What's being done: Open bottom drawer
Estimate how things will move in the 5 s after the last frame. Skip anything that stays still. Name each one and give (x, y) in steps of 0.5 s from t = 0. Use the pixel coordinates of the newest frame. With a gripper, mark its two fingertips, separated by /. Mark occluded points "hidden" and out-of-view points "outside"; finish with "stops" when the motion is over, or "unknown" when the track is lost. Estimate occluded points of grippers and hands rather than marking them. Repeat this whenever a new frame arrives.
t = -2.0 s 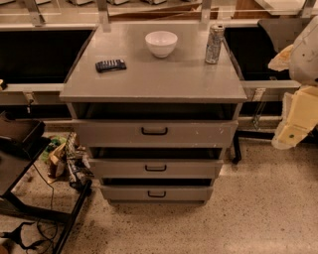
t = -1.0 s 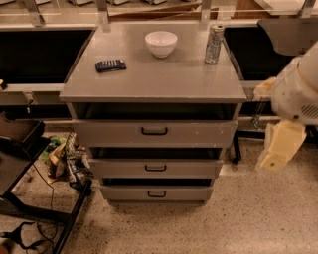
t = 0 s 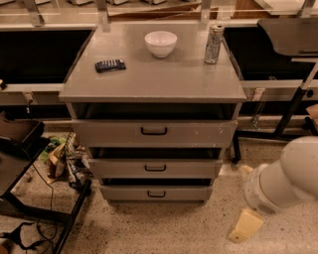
robot gripper: (240, 169)/(230, 239) (238, 180)/(225, 246) (233, 182)/(221, 245) (228, 186)/(217, 244) (226, 190)/(214, 246) (223, 193)/(212, 247) (214, 194)/(206, 245) (205, 199)/(200, 248) (199, 198)/(196, 245) (194, 196)/(192, 240) (193, 195)/(193, 236)

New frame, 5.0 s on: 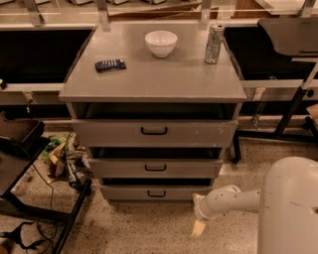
gray drawer with black handle: (157, 190) (157, 190) (157, 190) (157, 190) (157, 190) (157, 191) (157, 193) (157, 197) stops
robot gripper: (193, 195)/(193, 236) (193, 191)/(192, 230) (188, 186)/(190, 222) (188, 184)/(189, 218) (188, 185)/(189, 211) (189, 187)/(191, 204) (189, 191)/(192, 201) (190, 198)/(192, 205) (190, 198)/(192, 204) (190, 194)/(192, 207) (192, 186)/(193, 214)

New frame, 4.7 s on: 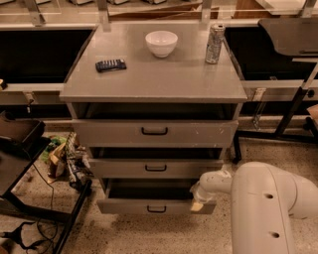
gray drawer with black handle: (157, 197) (157, 197) (157, 197) (157, 200) (157, 203) (157, 205) (157, 205) (157, 207) (157, 208) (157, 210) (157, 211)
robot gripper: (191, 190)/(193, 210) (192, 184)/(194, 216) (191, 189)/(192, 218) (192, 203)/(194, 219) (193, 211)/(195, 221) (193, 214)/(195, 223) (193, 215)/(196, 224) (194, 218)/(197, 228) (195, 221)/(197, 231) (195, 223)/(198, 234) (195, 227)/(198, 237)

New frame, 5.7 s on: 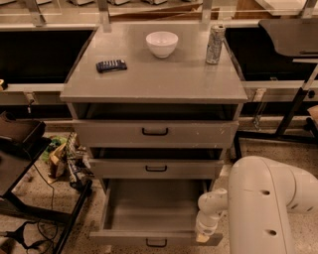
gray drawer with black handle: (157, 213) (157, 215) (157, 217) (156, 218) stops
robot gripper: (196, 231)/(199, 241) (196, 235)/(199, 245) (197, 239)/(200, 249) (197, 241)/(200, 251) (197, 243)/(200, 252) (197, 244)/(201, 252) (197, 246)/(201, 252) (197, 246)/(201, 252) (197, 245)/(201, 252) (197, 240)/(203, 252) (197, 235)/(205, 252)

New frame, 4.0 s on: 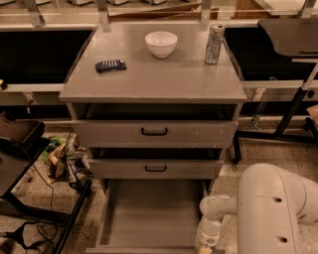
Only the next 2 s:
robot gripper: (197, 245)/(201, 252) (197, 240)/(203, 252) (197, 235)/(205, 252) (201, 231)/(212, 252) (215, 229)/(229, 252)

